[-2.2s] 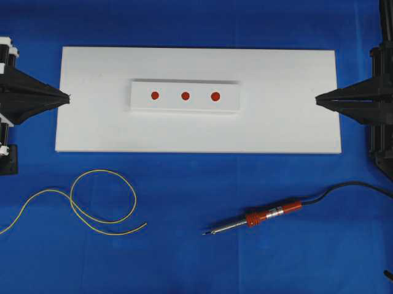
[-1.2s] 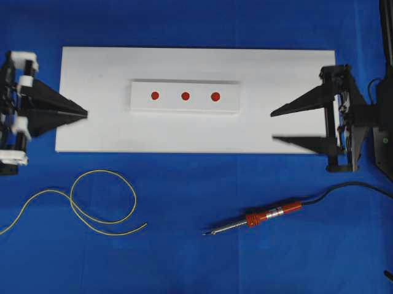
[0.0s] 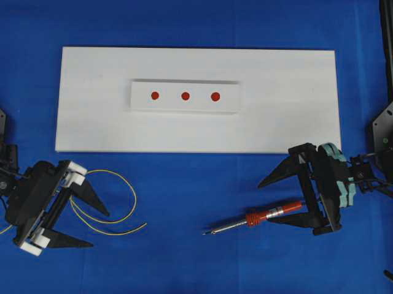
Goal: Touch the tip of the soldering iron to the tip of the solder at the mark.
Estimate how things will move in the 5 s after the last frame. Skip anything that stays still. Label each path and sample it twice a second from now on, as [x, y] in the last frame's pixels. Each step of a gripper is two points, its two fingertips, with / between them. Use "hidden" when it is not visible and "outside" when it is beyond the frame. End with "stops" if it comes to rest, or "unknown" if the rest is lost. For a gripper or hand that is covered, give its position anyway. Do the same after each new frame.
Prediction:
yellow solder wire: [84, 206] [84, 206] [84, 206] [85, 207] [87, 208] [88, 206] [90, 204] [91, 203] [91, 206] [92, 208] [89, 210]
red-handled soldering iron: [260, 217] [260, 217] [260, 217] [260, 218] [265, 226] [273, 218] [263, 207] [254, 205] [254, 207] stops
robot's left gripper: [107, 214]/[88, 248] [114, 233]/[96, 263] [119, 232]/[106, 255] [115, 239]/[114, 243] [126, 242]/[125, 246] [133, 233]/[132, 238] [144, 223]/[143, 227] [141, 225]/[140, 229] [144, 236]/[142, 240] [143, 241]/[142, 245] [139, 245]/[131, 271]
robot's right gripper: [273, 222]/[264, 186] [268, 230]/[262, 195] [263, 229]/[259, 209] [260, 225]/[258, 216] [268, 235]/[265, 226] [275, 225]/[272, 215] [259, 215]/[256, 205] [254, 214]/[252, 205] [257, 229]/[249, 196] [259, 227]/[252, 199] [254, 230]/[247, 201]

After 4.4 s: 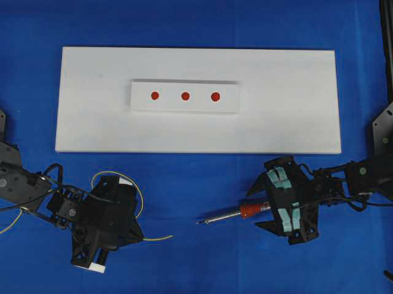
yellow solder wire: [92, 208] [90, 210] [87, 212] stops
robot's left gripper: [144, 239]/[142, 243] [139, 247]/[135, 262] [139, 248]/[128, 278] [148, 187]/[138, 218] [122, 121]/[119, 151] [72, 98]/[68, 129] [61, 111]/[58, 139] [56, 116]/[53, 143] [56, 116]/[53, 143] [64, 109]/[61, 138] [85, 98]/[81, 130]
robot's right gripper: [258, 227]/[252, 199] [255, 230]/[248, 201] [261, 235]/[253, 205] [282, 156]/[278, 121] [320, 103]/[324, 70] [340, 119]/[343, 89] [347, 124]/[349, 95] [354, 128]/[356, 98] outside outside outside

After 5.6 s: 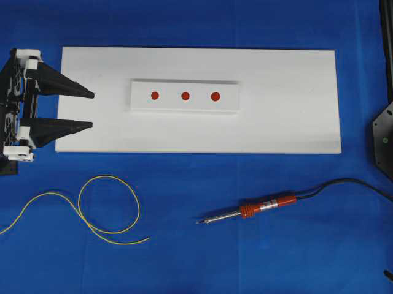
robot's left gripper: [93, 94]/[89, 127] [101, 98]/[98, 130] [116, 123]/[109, 156] [109, 72]/[110, 104] [86, 80]/[87, 110] [75, 88]/[75, 117] [60, 105]/[61, 131] [54, 105]/[56, 131] [45, 106]/[48, 130] [29, 101]/[29, 129] [24, 100]/[24, 128]

